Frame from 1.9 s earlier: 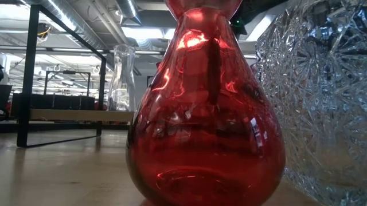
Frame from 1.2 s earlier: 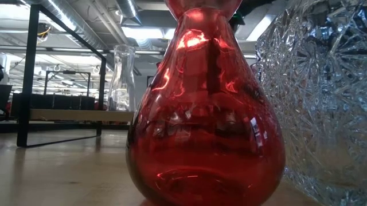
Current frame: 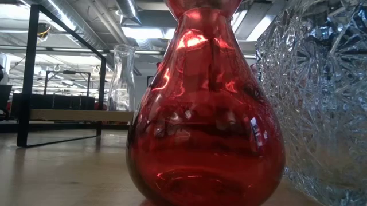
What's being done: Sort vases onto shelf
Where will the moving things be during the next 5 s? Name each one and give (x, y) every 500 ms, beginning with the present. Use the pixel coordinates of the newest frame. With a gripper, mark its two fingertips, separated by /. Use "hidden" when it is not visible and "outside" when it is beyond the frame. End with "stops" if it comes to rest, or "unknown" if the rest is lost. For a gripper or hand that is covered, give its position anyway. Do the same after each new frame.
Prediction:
robot's right gripper: (213, 65)/(213, 65) (209, 37)/(209, 37) (219, 48)/(219, 48) (221, 52)/(221, 53) (215, 51)/(215, 52) (216, 50)/(216, 51) (216, 49)/(216, 50) (216, 46)/(219, 53) (208, 28)/(211, 35) (212, 25)/(215, 30) (211, 29)/(214, 33)

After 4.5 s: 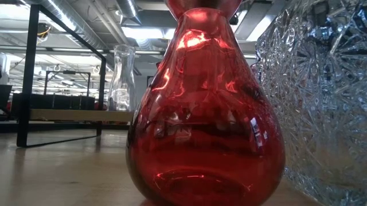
purple glass vase: hidden hidden hidden hidden hidden hidden (156, 16) (146, 47) (152, 63) (160, 68) (160, 68)
robot's left gripper: outside outside outside outside outside outside outside (141, 14)/(142, 12) (147, 26)/(150, 18) (148, 18)/(152, 9) outside
robot's right gripper: (212, 25)/(215, 30) (211, 29)/(214, 33) (211, 29)/(214, 33) (213, 28)/(215, 32) (196, 1)/(196, 11) outside (219, 4)/(221, 10) outside outside outside outside

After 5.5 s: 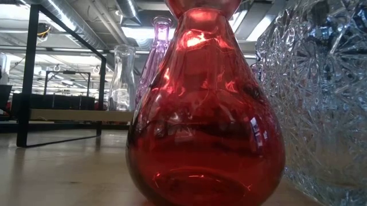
purple glass vase: (160, 68) (160, 68) (160, 68) (160, 68) (160, 68) (160, 68) (160, 68) (160, 68) (161, 65) (171, 58) (185, 50)
robot's right gripper: outside outside outside outside outside/(151, 1) outside/(150, 15) (158, 4)/(154, 22) (162, 19)/(157, 36) (156, 20)/(154, 31) (174, 22)/(170, 34) outside/(182, 9)

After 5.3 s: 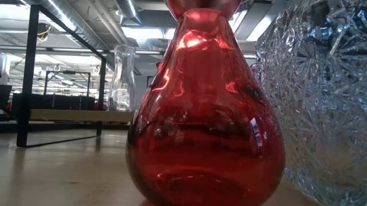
purple glass vase: hidden hidden hidden (272, 44) (270, 54) hidden hidden hidden hidden hidden hidden
robot's right gripper: outside/(203, 2) outside outside outside/(264, 10) (274, 11)/(270, 24) (279, 31)/(274, 42) (277, 36)/(272, 46) (277, 36)/(272, 48) (282, 25)/(277, 41) (287, 5)/(283, 23) outside/(350, 17)

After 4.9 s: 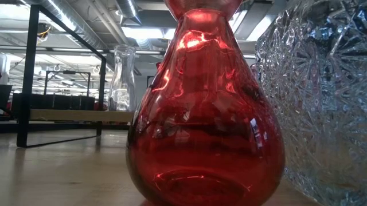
robot's right gripper: outside/(328, 13) outside outside outside outside outside outside outside outside outside outside

